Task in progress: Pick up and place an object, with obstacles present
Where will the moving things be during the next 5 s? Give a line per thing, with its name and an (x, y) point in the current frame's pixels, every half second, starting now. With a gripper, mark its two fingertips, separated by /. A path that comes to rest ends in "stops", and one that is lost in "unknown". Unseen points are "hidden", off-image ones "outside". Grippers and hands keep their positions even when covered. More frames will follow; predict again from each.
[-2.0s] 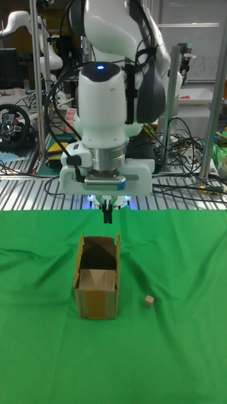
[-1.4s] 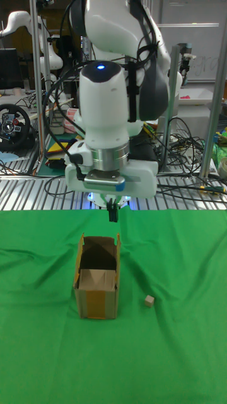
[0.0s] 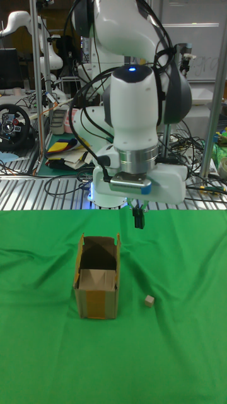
robot gripper: (137, 227)/(142, 228) (137, 227)/(142, 229) (138, 228)/(142, 229) (139, 230)/(144, 231) (145, 239)/(149, 240) (149, 247)/(153, 248) (153, 260)/(158, 261) (155, 270)/(159, 271) (154, 278)/(159, 280) (153, 284)/(157, 286) (152, 288)/(156, 290)

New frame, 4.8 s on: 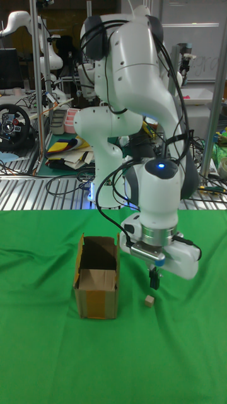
robot gripper: (152, 287)/(156, 289) (151, 290)/(155, 291) (151, 292)/(155, 294) (150, 294)/(154, 296) (149, 295)/(154, 298) (148, 296)/(154, 299) (143, 290)/(160, 305) (140, 287)/(162, 307) (139, 287)/(163, 309) (138, 289)/(162, 311) (138, 291)/(160, 311)

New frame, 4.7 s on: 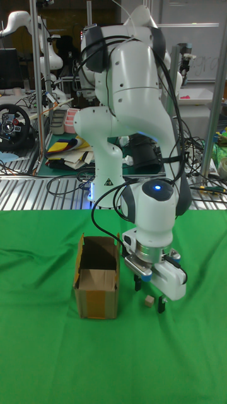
small wooden cube: (149, 301) (149, 301) (149, 301) (149, 301) (149, 301) (148, 300) (149, 296) (150, 285) (152, 274) (149, 261) (143, 249)
robot gripper: (138, 290)/(161, 312) (139, 291)/(159, 311) (140, 293)/(158, 309) (142, 294)/(156, 308) (143, 295)/(155, 306) (145, 297)/(153, 305) (146, 293)/(153, 300) (147, 283)/(154, 289) (148, 272)/(156, 278) (144, 260)/(154, 265) (138, 248)/(148, 252)

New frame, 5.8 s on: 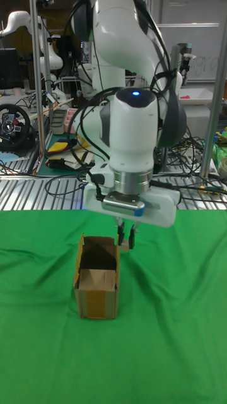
small wooden cube: (125, 246) (119, 248) (112, 250) (108, 251) (108, 251) (96, 251) (82, 250) (67, 250) (64, 255) (60, 262) (57, 269)
robot gripper: (120, 245)/(131, 249) (114, 248)/(125, 251) (107, 251)/(118, 253) (103, 252)/(114, 254) (103, 252)/(114, 255) (91, 251)/(102, 254) (76, 251)/(88, 253) (61, 250)/(73, 252) (58, 256)/(70, 258) (55, 264)/(67, 265) (51, 271)/(63, 271)

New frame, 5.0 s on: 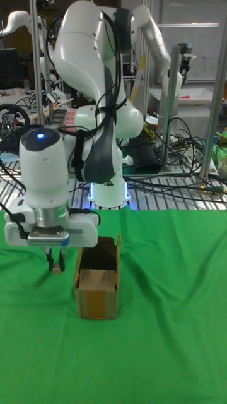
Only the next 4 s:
small wooden cube: (57, 269) (58, 275) (60, 281) (61, 287) (62, 293) (63, 297) stops
open cardboard box: (98, 278) (99, 277) (101, 277) (102, 277) (104, 277) (104, 277) (102, 277) (101, 278) (99, 278)
robot gripper: (51, 271)/(63, 271) (49, 274)/(66, 274) (47, 276)/(70, 276) (45, 279)/(73, 279) (43, 282)/(77, 281) (43, 281)/(80, 281) (47, 270)/(83, 271) (50, 259)/(87, 261) (53, 251)/(90, 253)

